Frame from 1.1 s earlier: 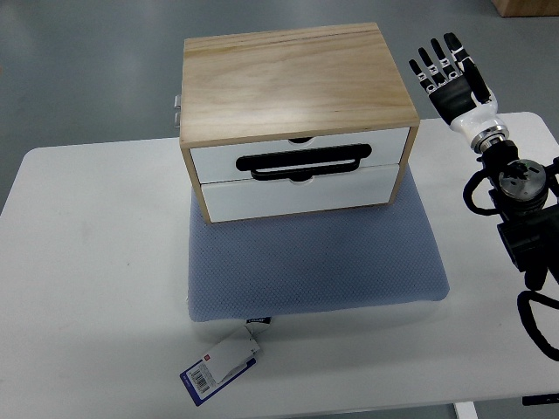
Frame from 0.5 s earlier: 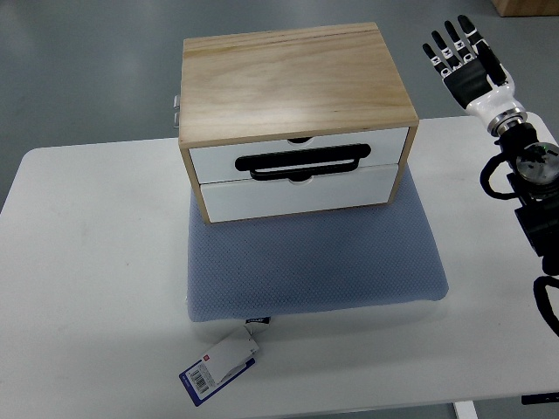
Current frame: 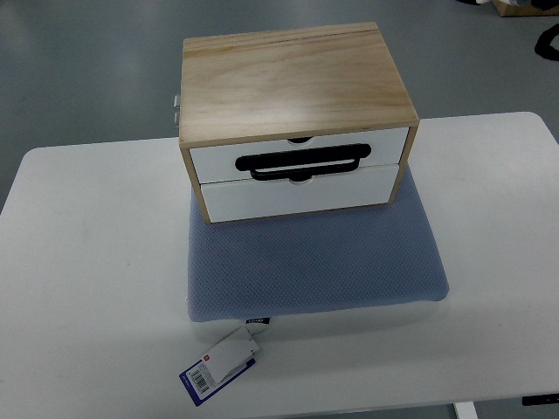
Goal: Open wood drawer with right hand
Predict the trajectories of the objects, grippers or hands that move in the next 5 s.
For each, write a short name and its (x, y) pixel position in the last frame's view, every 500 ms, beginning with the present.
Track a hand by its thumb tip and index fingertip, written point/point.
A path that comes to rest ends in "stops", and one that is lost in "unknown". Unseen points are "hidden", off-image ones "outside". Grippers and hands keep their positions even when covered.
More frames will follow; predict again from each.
white-fronted wooden drawer with black handle: (300, 156) (300, 156) (300, 156) (300, 156) (300, 156) (301, 159) (304, 171) (310, 182) stops
black and white robot hand: outside (313, 94)/(301, 43) (283, 177)/(270, 129) (291, 198)/(283, 149) (308, 208)/(300, 158) (320, 221)/(311, 177) (325, 244)/(311, 202) (330, 262)/(311, 223) (332, 269)/(311, 230) (343, 199)/(327, 164) (361, 58)/(355, 32)

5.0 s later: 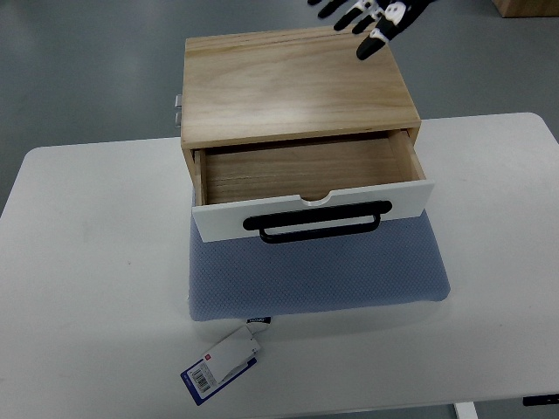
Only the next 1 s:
black and white robot hand: (361, 58)/(355, 32) outside (508, 33)/(491, 3)

